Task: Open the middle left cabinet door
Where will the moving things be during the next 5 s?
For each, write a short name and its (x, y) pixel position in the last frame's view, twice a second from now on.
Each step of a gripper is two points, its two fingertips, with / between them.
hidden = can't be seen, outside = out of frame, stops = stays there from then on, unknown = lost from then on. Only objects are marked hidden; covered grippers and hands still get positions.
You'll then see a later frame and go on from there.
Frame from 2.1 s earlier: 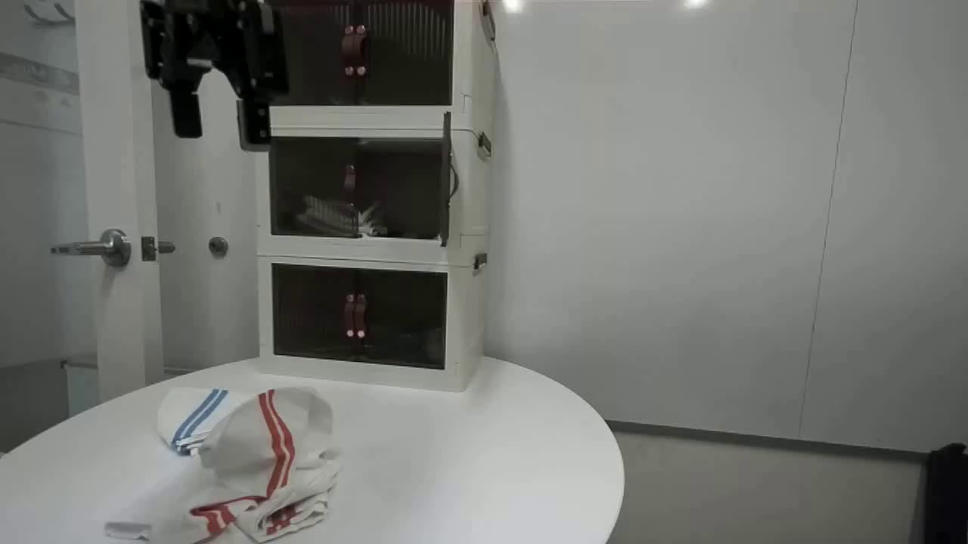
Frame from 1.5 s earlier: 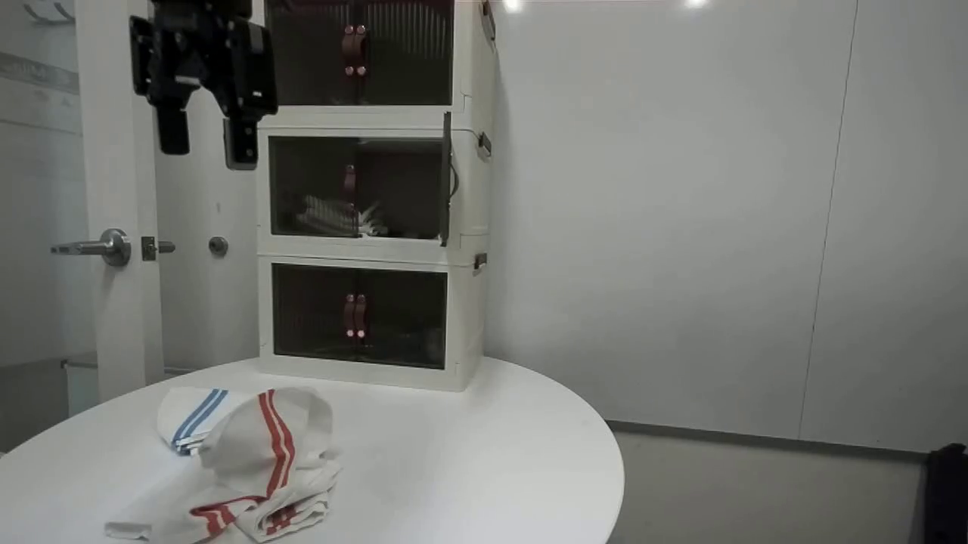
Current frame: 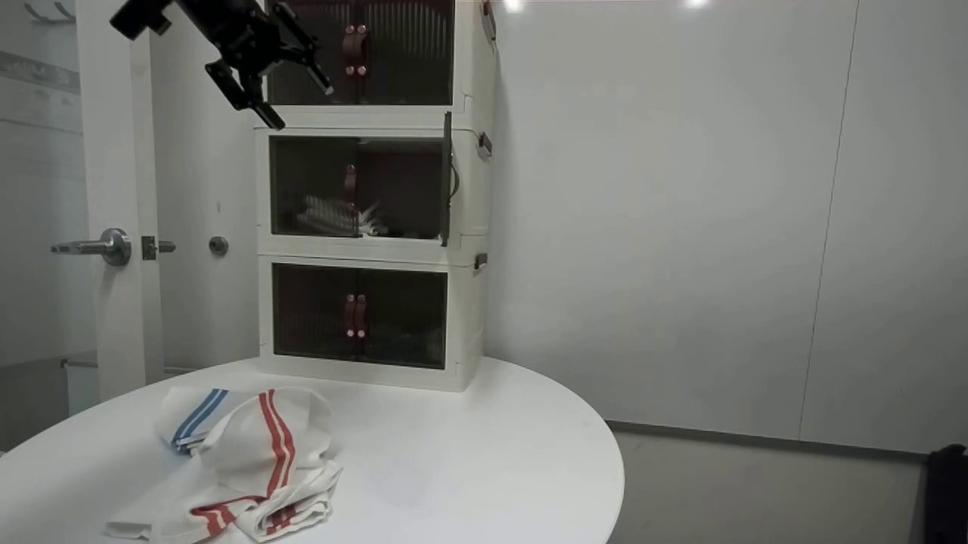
gripper: (328, 95)/(284, 128) (325, 82)/(297, 119) (328, 141)/(305, 175) (327, 137)/(304, 171) (311, 147)/(289, 182) (315, 140)/(293, 174) (331, 144)/(311, 178) (349, 158)/(330, 189) (355, 161)/(336, 189) (364, 163)/(346, 189) (365, 168)/(348, 193)

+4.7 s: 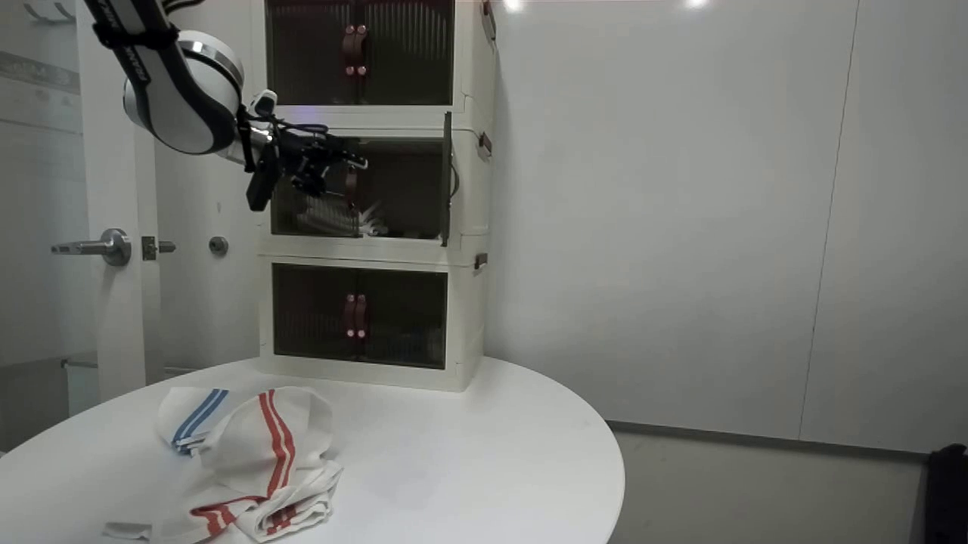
dark ribbed cabinet door with strap handle: (313, 186) (313, 186) (313, 186) (313, 186) (309, 186) (304, 185) (299, 184) (295, 184) stops
gripper: (365, 166)/(347, 191) (367, 170)/(349, 194) (368, 178)/(357, 192) (359, 189)/(357, 190) (355, 188)/(353, 190) (342, 186)/(340, 187) (330, 184)/(318, 194) (315, 181)/(288, 204) (308, 177)/(279, 199) (295, 127)/(263, 149) (304, 85)/(271, 110)

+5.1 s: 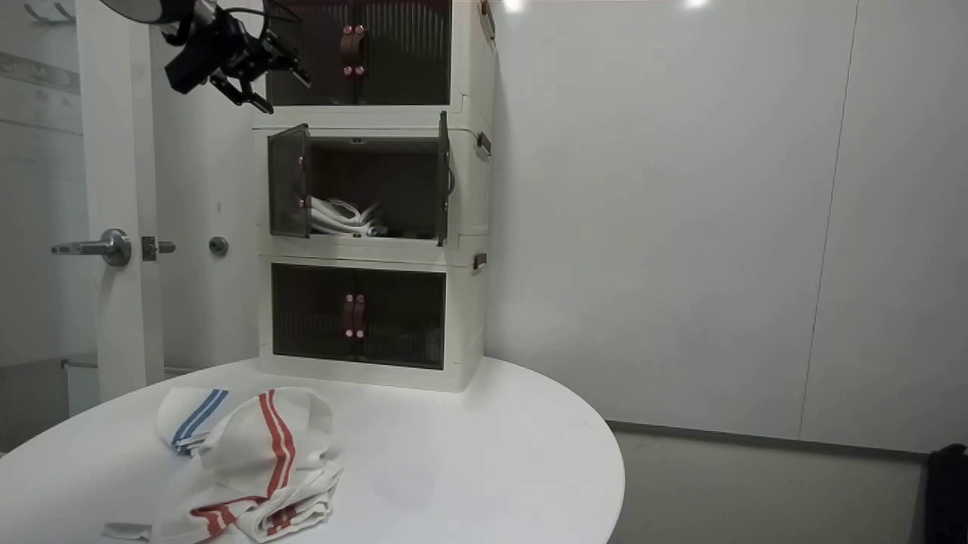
dark ribbed cabinet door with strap handle: (289, 183) (289, 183) (275, 181) (278, 181) (286, 181) (285, 181) (284, 181) (280, 181) (260, 180) (240, 179) (225, 178)
gripper: (307, 85)/(272, 109) (314, 133)/(272, 151) (307, 133)/(265, 151) (307, 85)/(263, 98) (318, 84)/(278, 101) (332, 91)/(293, 108) (309, 98)/(265, 108) (309, 121)/(263, 130) (293, 145)/(244, 152) (253, 132)/(201, 138) (233, 125)/(178, 131)

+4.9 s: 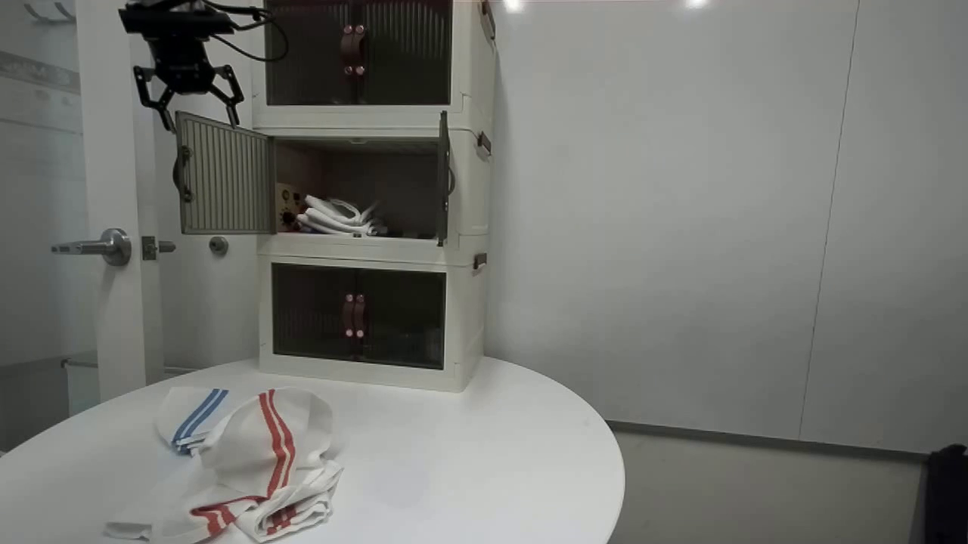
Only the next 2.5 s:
gripper: (235, 129)/(181, 134) (234, 95)/(180, 101) (258, 25)/(207, 33) (306, 42)/(258, 55) (316, 99)/(265, 113) (310, 112)/(254, 126)

